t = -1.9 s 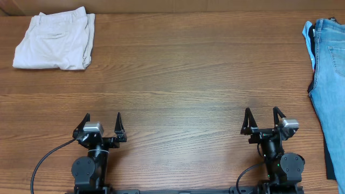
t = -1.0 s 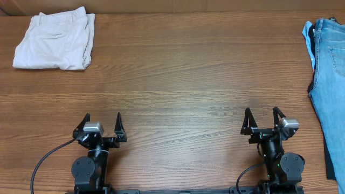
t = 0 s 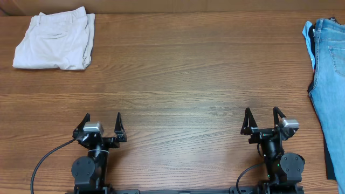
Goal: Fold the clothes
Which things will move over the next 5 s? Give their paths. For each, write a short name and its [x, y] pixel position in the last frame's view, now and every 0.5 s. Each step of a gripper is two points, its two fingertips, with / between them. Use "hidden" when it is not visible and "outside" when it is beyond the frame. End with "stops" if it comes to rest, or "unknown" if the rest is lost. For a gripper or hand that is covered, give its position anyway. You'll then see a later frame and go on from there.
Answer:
blue jeans: [333, 89] [333, 89] [333, 89] [333, 89] [333, 89] [333, 89] [333, 89] [333, 89] [333, 89] [335, 91] [329, 94]
robot's right gripper: [248, 109]/[274, 108] [238, 113]/[258, 108] [251, 109]/[270, 100] [275, 43]/[304, 51] [315, 26]/[342, 40] [320, 36]/outside [312, 43]/[334, 53] [321, 47]/[330, 52] [327, 50]/[327, 50] [333, 42]/[333, 42] [314, 37]/[314, 37]

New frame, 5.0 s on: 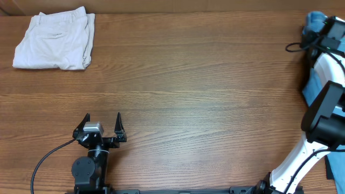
blue jeans: [329, 94] [300, 101] [251, 108] [213, 115] [209, 115] [209, 115] [209, 115] [188, 124] [176, 131] [174, 134] [174, 134]
robot's right gripper: [314, 37]/[314, 37] [257, 24]/[257, 24] [164, 47]/[164, 47] [116, 83]/[120, 81] [161, 49]/[168, 48] [167, 62]/[167, 62] [159, 68]/[159, 68] [133, 89]/[133, 89] [112, 110]/[116, 110] [147, 62]/[166, 61] [221, 40]/[246, 45]

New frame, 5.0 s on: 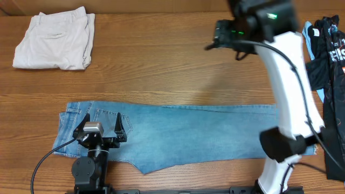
blue jeans: [174, 134] [174, 134] [174, 134] [174, 134] [174, 134] [173, 134] [173, 133] [157, 126] [139, 119] [130, 120] [132, 120]
robot's left gripper: [90, 114]/[119, 114] [94, 113]/[121, 113] [108, 114]/[134, 120] [90, 107]/[120, 105] [61, 123]/[87, 111] [74, 127]/[90, 120] [84, 120]/[85, 120] [72, 102]/[72, 102] [47, 108]/[47, 108] [36, 115]/[46, 95] [41, 114]/[50, 93]
robot's right gripper: [221, 40]/[246, 45] [242, 72]/[275, 80] [269, 88]/[297, 107] [259, 91]/[284, 107] [257, 90]/[282, 105] [256, 91]/[281, 107] [256, 91]/[281, 107] [256, 91]/[281, 107] [251, 100]/[276, 115] [251, 97]/[275, 112] [259, 95]/[279, 110]

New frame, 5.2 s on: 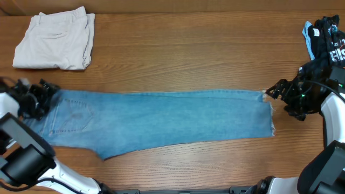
blue jeans: [136, 119] [139, 119] [139, 119] [139, 119] [139, 119] [142, 118] [151, 115] [142, 116] [137, 116] stops
robot's left gripper: [49, 107]/[60, 87] [53, 93]/[67, 75] [61, 101]/[73, 81] [62, 103]/[74, 84] [62, 104]/[75, 84] [63, 105]/[75, 85] [63, 106]/[75, 85] stops
robot's right gripper: [266, 93]/[284, 107] [271, 104]/[289, 120] [267, 102]/[284, 114] [261, 102]/[276, 112] [257, 111]/[264, 116] [265, 112]/[265, 113] [269, 98]/[269, 98] [241, 101]/[241, 101] [225, 104]/[228, 105] [221, 100]/[227, 102] [237, 94]/[242, 96]

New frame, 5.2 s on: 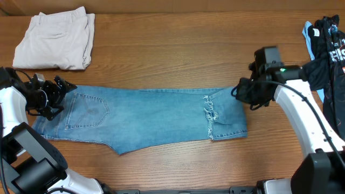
robot's right gripper: [239, 98]/[240, 98] [221, 116]/[221, 116] [218, 123]/[218, 123] [240, 92]/[240, 92] [231, 100]/[231, 100] [243, 94]/[243, 94] [237, 121]/[238, 122] [238, 130]/[238, 130] [244, 97]/[262, 105] [240, 104]/[257, 111] [237, 112]/[249, 117]

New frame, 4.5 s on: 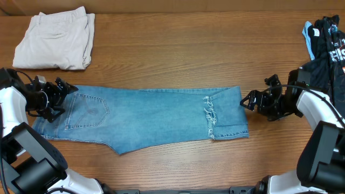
blue jeans: [136, 116] [136, 116] [132, 116] [148, 111] [148, 110] [142, 110] [144, 110] [144, 110] [141, 111] [134, 112] [132, 112]
robot's right gripper: [240, 104]/[257, 111] [237, 112]/[249, 117] [233, 118]/[233, 118] [251, 105]/[251, 105] [239, 104]/[239, 104] [225, 105]/[226, 105] [239, 102]/[239, 102] [235, 100]/[236, 100] [221, 110]/[222, 110] [203, 116]/[205, 116] [187, 114]/[191, 115]

